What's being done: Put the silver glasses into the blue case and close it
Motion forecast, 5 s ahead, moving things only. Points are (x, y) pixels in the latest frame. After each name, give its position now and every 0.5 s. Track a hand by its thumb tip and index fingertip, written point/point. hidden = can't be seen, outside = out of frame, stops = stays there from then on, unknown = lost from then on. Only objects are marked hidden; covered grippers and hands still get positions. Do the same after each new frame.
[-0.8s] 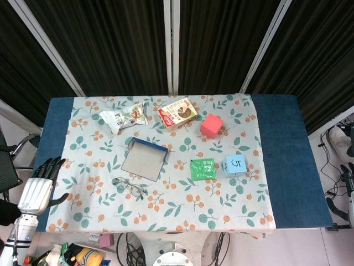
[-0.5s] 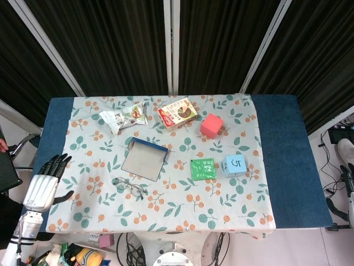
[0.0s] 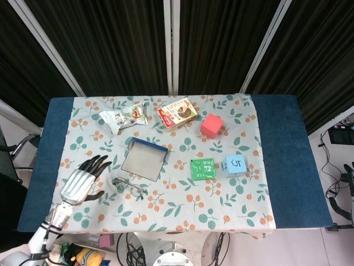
silver glasses: (129, 187) (129, 187) (129, 187) (129, 187) (129, 187) (131, 186) (131, 183) (135, 178) (143, 167) (147, 158) (147, 154)
left robot hand: (104, 192)/(111, 162) (123, 190)/(131, 174) (129, 191)/(134, 179) (130, 188)/(134, 180) (131, 186)/(133, 181) (132, 184)/(133, 181) (132, 181)/(134, 178) (136, 176)/(138, 173) (144, 166)/(146, 162) (148, 157)/(149, 153) (148, 151)/(150, 147)

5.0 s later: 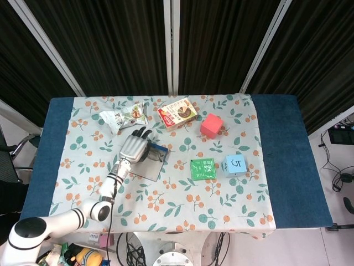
silver glasses: (147, 154) (148, 154) (148, 154) (148, 154) (148, 154) (150, 151) (153, 146) (151, 148) (140, 158) (126, 170) hidden
blue glasses case: (145, 158) (145, 158) (145, 158) (145, 158) (145, 158) (147, 156) (150, 149) (149, 148) (139, 157) (128, 166) (133, 162)
left robot hand: (148, 151)/(150, 147) (149, 151)/(151, 147) (147, 155)/(154, 138) (136, 171)/(145, 153) (136, 175)/(146, 159) (140, 172)/(148, 157) (142, 161)/(148, 150) (141, 160)/(145, 152) (130, 167)/(133, 161) (121, 172)/(124, 163) (130, 165)/(139, 148)

